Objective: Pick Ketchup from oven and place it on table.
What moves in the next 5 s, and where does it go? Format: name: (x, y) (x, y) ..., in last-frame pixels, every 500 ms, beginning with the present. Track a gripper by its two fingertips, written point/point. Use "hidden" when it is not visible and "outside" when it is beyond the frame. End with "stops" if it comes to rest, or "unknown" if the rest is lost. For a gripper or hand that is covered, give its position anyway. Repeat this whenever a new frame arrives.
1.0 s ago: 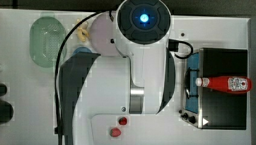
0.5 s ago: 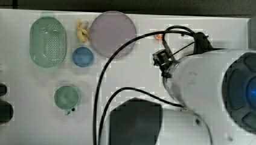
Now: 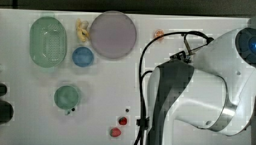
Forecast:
red ketchup bottle: hidden (225, 84) (225, 84) (225, 84) (224, 84) (205, 69) (182, 51) hidden hidden hidden (134, 92)
gripper: (188, 91)/(178, 68) (241, 97)/(239, 72) (248, 96)/(249, 74) (244, 99)/(247, 77) (235, 92)/(237, 76) (246, 81)/(246, 62) (186, 49)/(179, 30) (140, 63)/(130, 50) (144, 85)/(136, 75) (141, 85)/(133, 74) (146, 79)/(135, 64)

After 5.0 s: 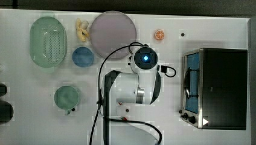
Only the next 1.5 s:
gripper: (146, 78)/(135, 63) (157, 59)/(145, 39) (147, 55)/(131, 32) (152, 55)/(137, 33)

